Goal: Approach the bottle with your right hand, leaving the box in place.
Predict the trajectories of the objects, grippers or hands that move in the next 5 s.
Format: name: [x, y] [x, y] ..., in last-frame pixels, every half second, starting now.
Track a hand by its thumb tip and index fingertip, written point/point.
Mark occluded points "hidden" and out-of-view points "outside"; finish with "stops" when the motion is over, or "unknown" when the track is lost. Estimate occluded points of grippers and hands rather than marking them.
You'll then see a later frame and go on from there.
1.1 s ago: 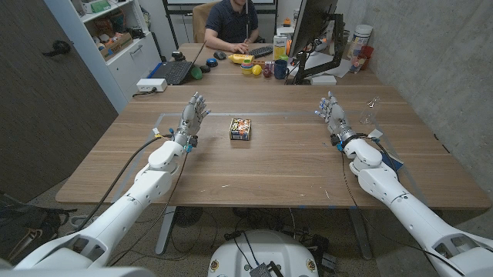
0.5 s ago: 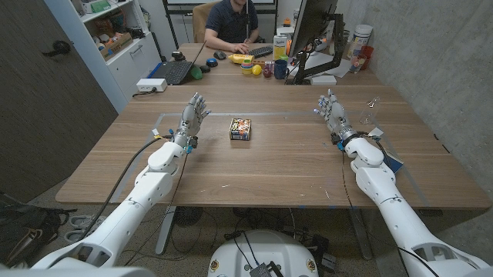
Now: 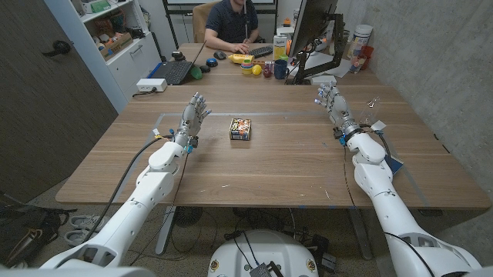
right robot hand: [315, 101]/[329, 82] [329, 73]/[338, 58] [343, 45]/[348, 34] [340, 34]/[349, 20] [329, 34]/[349, 13] [338, 32]/[364, 5] [350, 43]/[378, 11] [360, 52]/[386, 31] [364, 66]/[389, 54] [367, 86]/[391, 77] [365, 100]/[387, 94]

